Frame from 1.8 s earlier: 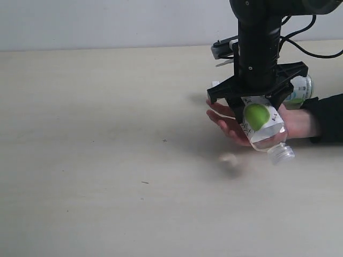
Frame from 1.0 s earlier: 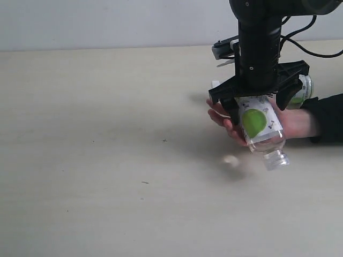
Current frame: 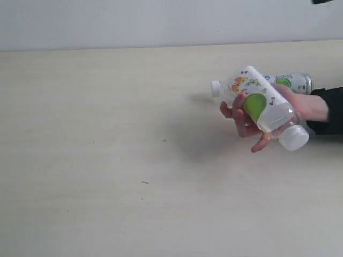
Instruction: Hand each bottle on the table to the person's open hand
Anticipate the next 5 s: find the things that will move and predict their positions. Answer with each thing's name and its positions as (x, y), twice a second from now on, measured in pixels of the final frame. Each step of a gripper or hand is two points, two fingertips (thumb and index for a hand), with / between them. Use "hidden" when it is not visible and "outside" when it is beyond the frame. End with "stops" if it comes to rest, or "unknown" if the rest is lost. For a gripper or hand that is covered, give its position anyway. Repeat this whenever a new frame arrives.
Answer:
person's hand: (256, 83)/(222, 104) outside outside outside outside outside outside (249, 70)/(217, 83) (235, 86)/(203, 99) (231, 92)/(201, 102) (228, 100)/(201, 108)
robot's right gripper: outside outside outside outside outside outside outside outside outside (277, 81)/(282, 69) (262, 113)/(273, 85)

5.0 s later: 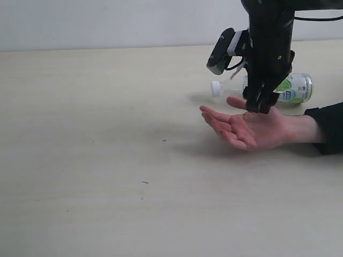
clear bottle with lime and blue label: (264, 89) (264, 89) (264, 89) (264, 89) (264, 86) (267, 75) (262, 55) (241, 57) (254, 100) (260, 117) (255, 117)
person's hand: (228, 100)/(201, 108) (228, 100)/(201, 106) (229, 100)/(202, 105) (229, 100)/(202, 104) (228, 105)/(202, 104) (228, 107)/(204, 101) (230, 104)/(205, 100) (235, 103)/(203, 101) (241, 103)/(203, 102) (244, 110)/(204, 109) (243, 102)/(207, 100)
robot's right gripper: (262, 113)/(273, 85) (271, 108)/(280, 81) (280, 78)/(281, 49) (282, 97)/(280, 64) (268, 102)/(264, 69) (278, 89)/(272, 66) (294, 58)/(299, 31) (227, 59)/(255, 52) (236, 107)/(267, 103) (244, 122)/(274, 116) (240, 125)/(284, 115)

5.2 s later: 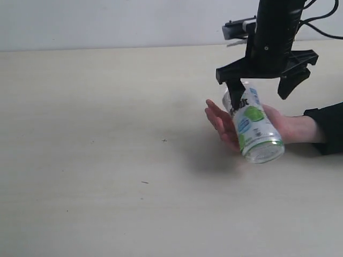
clear bottle with lime and blue label: (251, 120) (243, 118) hidden hidden hidden hidden hidden hidden hidden hidden hidden
robot's right gripper: (235, 110)/(280, 100) (250, 53)/(280, 47) (322, 92)/(323, 92) (332, 82)/(332, 82) outside outside outside outside outside stops

